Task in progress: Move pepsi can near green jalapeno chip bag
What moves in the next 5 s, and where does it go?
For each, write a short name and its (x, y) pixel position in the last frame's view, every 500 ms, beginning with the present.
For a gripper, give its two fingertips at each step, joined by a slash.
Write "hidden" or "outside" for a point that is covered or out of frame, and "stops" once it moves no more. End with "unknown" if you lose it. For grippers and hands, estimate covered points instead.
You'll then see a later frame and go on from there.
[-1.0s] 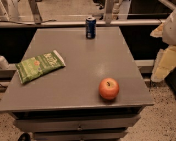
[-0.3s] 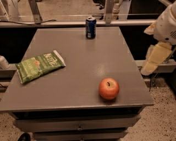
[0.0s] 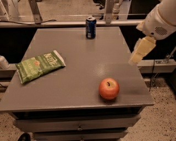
robot gripper: (131, 63)/(137, 28) (120, 52)/(130, 24) (111, 45)/(125, 23) (109, 44)/(123, 23) (102, 40)/(117, 23) (95, 36)/(110, 23) (90, 32)/(102, 22) (86, 31)/(95, 23) (85, 28)/(90, 23) (85, 28)/(90, 23) (84, 28)/(88, 23)

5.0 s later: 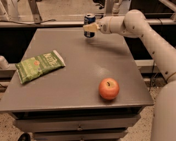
blue pepsi can: (90, 26) (83, 29) (73, 35) (74, 36) (75, 39) (71, 46) (69, 48) stops
robot gripper: (84, 28)/(88, 23) (77, 32)/(82, 25) (67, 39)/(72, 31) (68, 40)/(73, 32) (69, 43)/(74, 36) (65, 49)/(69, 42) (63, 53)/(67, 45) (63, 53)/(67, 45) (62, 54)/(67, 45) (64, 57)/(73, 41) (66, 59)/(78, 38)

